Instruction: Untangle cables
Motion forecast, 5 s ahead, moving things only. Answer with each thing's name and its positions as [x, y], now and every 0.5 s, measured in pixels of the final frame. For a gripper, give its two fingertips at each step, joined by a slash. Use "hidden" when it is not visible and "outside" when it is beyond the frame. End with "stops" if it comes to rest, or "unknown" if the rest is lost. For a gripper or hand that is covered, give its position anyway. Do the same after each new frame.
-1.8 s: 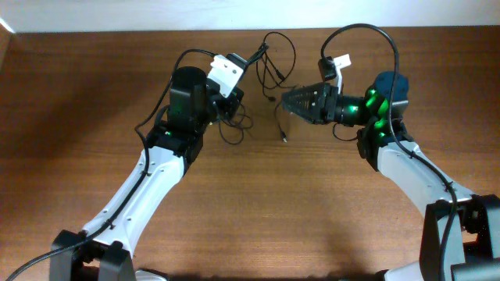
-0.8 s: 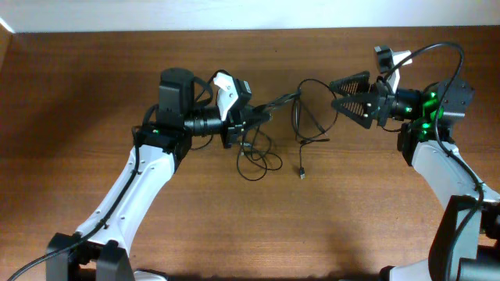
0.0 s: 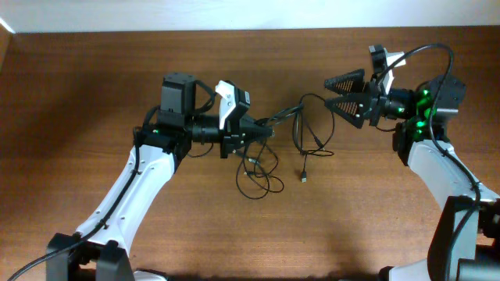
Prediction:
tangled black cables: [282, 145] [280, 145] [279, 144] [281, 142] [277, 144] [274, 146] [273, 145] [275, 142] [277, 139] [279, 136] [279, 134]
robot's left gripper: [271, 132]/[271, 132] [273, 123]/[273, 123] [268, 113]/[268, 113] [256, 120]/[256, 120] [266, 118]/[266, 118] [270, 126]/[270, 126] [270, 118]/[270, 118] [267, 121]/[267, 121] [246, 137]/[246, 137] [236, 134]/[236, 134] [235, 117]/[235, 117]
robot's right gripper: [326, 102]/[325, 84] [322, 102]/[321, 95] [297, 111]/[297, 111] [308, 100]/[308, 100] [310, 107]/[310, 87] [310, 104]/[310, 91] [310, 111]/[309, 88] [310, 97]/[310, 97] [337, 46]/[337, 46] [391, 30]/[391, 30] [414, 37]/[409, 39]

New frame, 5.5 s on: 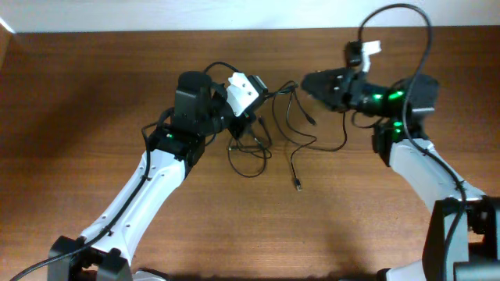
tangled black cables: [280, 131] [280, 128] [278, 126] [279, 125] [282, 123] [283, 122] [284, 122] [284, 121] [291, 131] [287, 123] [287, 123]
robot's left gripper: [264, 98]/[264, 98] [260, 95]/[260, 95] [260, 87]/[260, 87] [261, 83]/[261, 83] [267, 85]/[267, 85] [269, 85]/[269, 85] [269, 85]/[269, 85] [267, 96]/[267, 96] [248, 119]/[248, 119] [258, 90]/[258, 90] [258, 90]/[258, 90]
robot's right gripper: [303, 80]/[300, 86] [279, 89]/[278, 94] [280, 86]/[279, 95] [280, 85]/[279, 92] [280, 86]/[280, 90] [280, 87]/[280, 89] [280, 88]/[280, 88] [291, 77]/[291, 77] [336, 52]/[335, 52] [309, 76]/[306, 93] [282, 81]/[280, 102]

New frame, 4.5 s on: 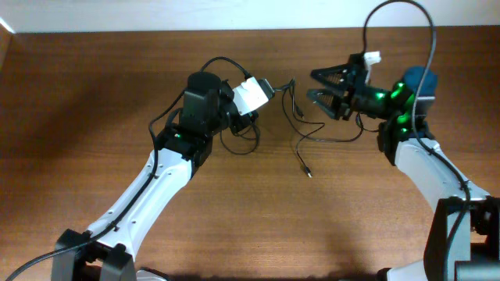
robot's left gripper: [258, 90]/[258, 90] [258, 90]/[258, 90] [259, 88]/[259, 88] [257, 108]/[257, 108] [254, 131]/[254, 131] [254, 128]/[254, 128] [261, 93]/[261, 93] [261, 94]/[261, 94] [263, 104]/[263, 104] [272, 129]/[272, 129] [282, 142]/[282, 142]
robot's right gripper: [309, 76]/[306, 93] [282, 81]/[280, 102] [274, 92]/[274, 93] [284, 73]/[284, 73] [301, 60]/[301, 60] [305, 47]/[305, 47] [291, 77]/[291, 77] [295, 69]/[295, 69] [317, 38]/[317, 38] [329, 37]/[329, 37] [330, 44]/[330, 44]

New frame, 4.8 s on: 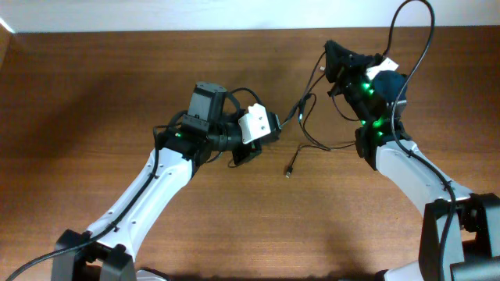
tangled black cables: [292, 125] [292, 125] [292, 124] [291, 123] [292, 128] [292, 133] [292, 132] [290, 130] [285, 128] [279, 126] [275, 123]
robot's left gripper: [278, 138]/[278, 138] [283, 136]/[283, 136] [280, 122]/[280, 122] [280, 121]/[280, 121] [284, 127]/[284, 127] [284, 129]/[284, 129] [284, 129]/[284, 129] [284, 130]/[284, 130] [279, 124]/[279, 124] [262, 104]/[262, 104] [258, 95]/[258, 95]
robot's right gripper: [330, 43]/[330, 43] [327, 41]/[327, 41] [300, 50]/[300, 50] [301, 40]/[301, 40] [312, 38]/[307, 51] [314, 58]/[315, 89] [300, 54]/[305, 79] [288, 63]/[292, 87] [281, 69]/[283, 92] [290, 74]/[294, 98] [299, 74]/[299, 91]

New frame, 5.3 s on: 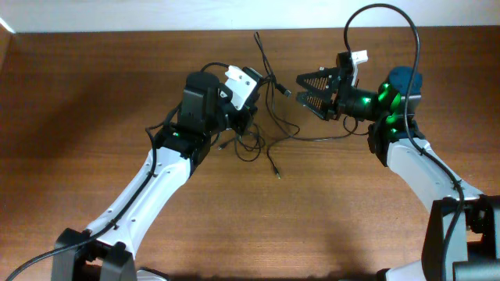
tangled black cables: [275, 121] [281, 119] [289, 121] [293, 122] [311, 123] [313, 127] [316, 130] [318, 132] [320, 134] [319, 137] [302, 122]
robot's left gripper: [258, 95]/[258, 95] [267, 97]/[267, 97] [283, 106]/[283, 106] [281, 104]/[281, 104] [304, 110]/[304, 110] [303, 114]/[303, 114] [312, 118]/[312, 118] [313, 124]/[313, 124] [323, 129]/[323, 129] [326, 120]/[326, 120] [289, 94]/[289, 94]
robot's right gripper: [298, 80]/[297, 95] [298, 80]/[297, 95] [298, 80]/[297, 96] [305, 72]/[304, 89] [337, 63]/[340, 78] [331, 73]/[333, 77] [319, 84]/[319, 84] [319, 72]/[319, 72] [311, 88]/[311, 88] [325, 103]/[325, 103] [365, 87]/[370, 108]

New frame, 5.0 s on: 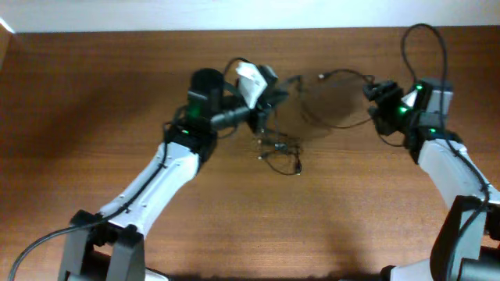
tangled black cables: [302, 122] [282, 123] [262, 125] [248, 131] [245, 136] stops
robot's left gripper: [289, 94]/[289, 94] [252, 68]/[252, 68] [215, 91]/[246, 104] [205, 80]/[233, 92] [202, 76]/[224, 91] [135, 88]/[169, 83] [121, 98]/[155, 89] [125, 106]/[158, 97] stops
robot's right gripper: [365, 87]/[370, 108] [371, 89]/[374, 109] [349, 87]/[349, 100] [320, 95]/[324, 109] [272, 116]/[289, 128] [230, 130]/[254, 119] [206, 121]/[232, 105] [183, 133]/[209, 113] [179, 126]/[203, 110] [186, 124]/[196, 118] [211, 113]/[211, 113]

